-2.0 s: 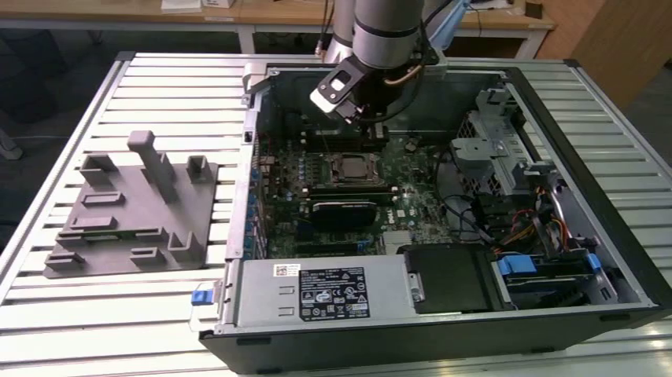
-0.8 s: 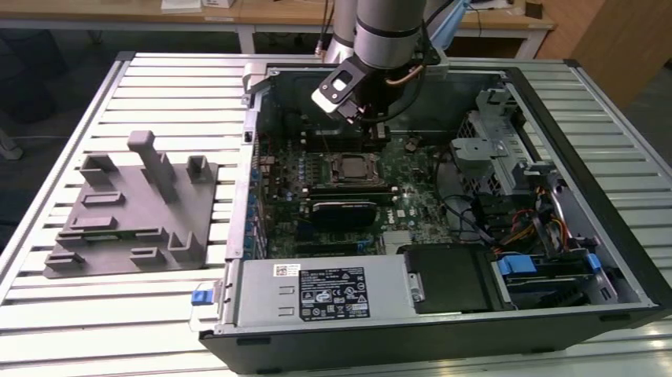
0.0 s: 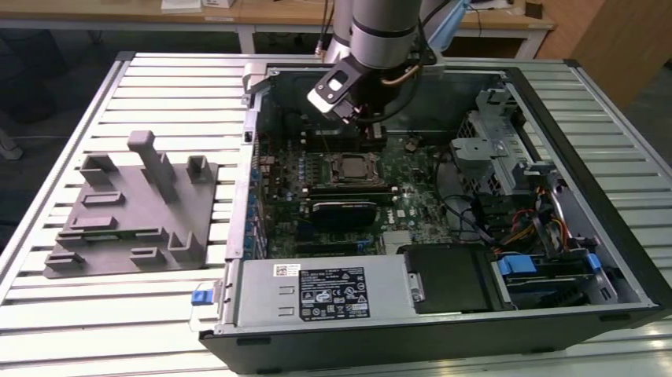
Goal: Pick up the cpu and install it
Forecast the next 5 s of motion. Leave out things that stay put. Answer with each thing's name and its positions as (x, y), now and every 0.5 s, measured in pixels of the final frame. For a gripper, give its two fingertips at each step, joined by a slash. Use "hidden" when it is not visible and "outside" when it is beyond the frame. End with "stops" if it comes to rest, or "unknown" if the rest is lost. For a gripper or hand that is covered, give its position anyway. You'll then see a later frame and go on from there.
gripper: (362, 155)/(362, 155) (364, 155)/(364, 155) (364, 155)/(364, 155) (364, 155)/(364, 155) (364, 155)/(364, 155) (367, 170)/(359, 132) (367, 169)/(359, 134) (366, 168)/(359, 137) (365, 166)/(359, 142) (364, 163)/(360, 147) (363, 159)/(361, 151)

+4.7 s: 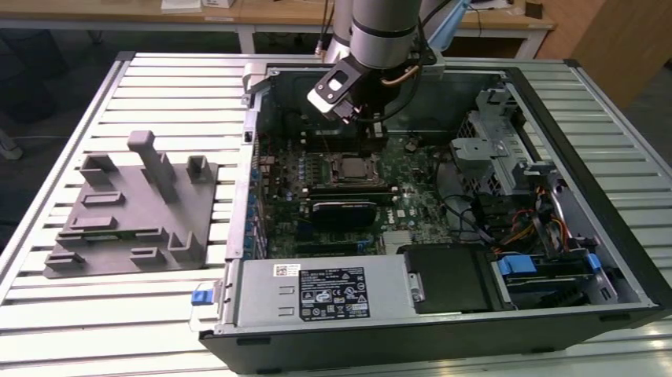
gripper: (363, 161)/(360, 150) (362, 157)/(361, 154) (362, 155)/(362, 155) (362, 155)/(362, 155) (362, 155)/(362, 155) (359, 155)/(359, 155) (357, 156)/(357, 156) (356, 160)/(356, 159) (352, 161)/(352, 160) (351, 162)/(351, 161) (349, 167)/(349, 167)

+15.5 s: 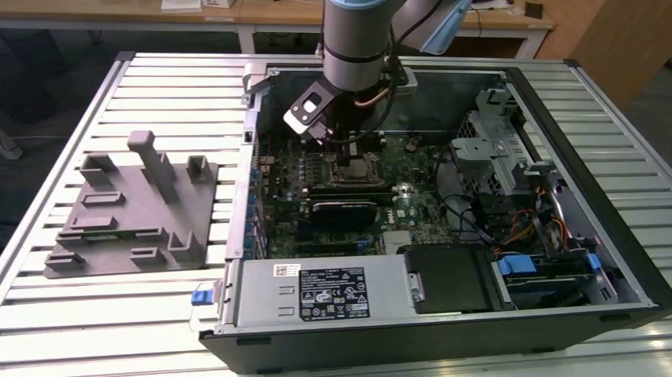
gripper: (342, 169)/(342, 169) (343, 169)/(343, 168) (345, 168)/(345, 168) (347, 168)/(347, 168) (349, 168)/(349, 168) (351, 168)/(351, 168) (351, 168)/(351, 168) (352, 167)/(352, 167) (352, 164)/(352, 164) (353, 158)/(353, 158) (354, 152)/(354, 151)

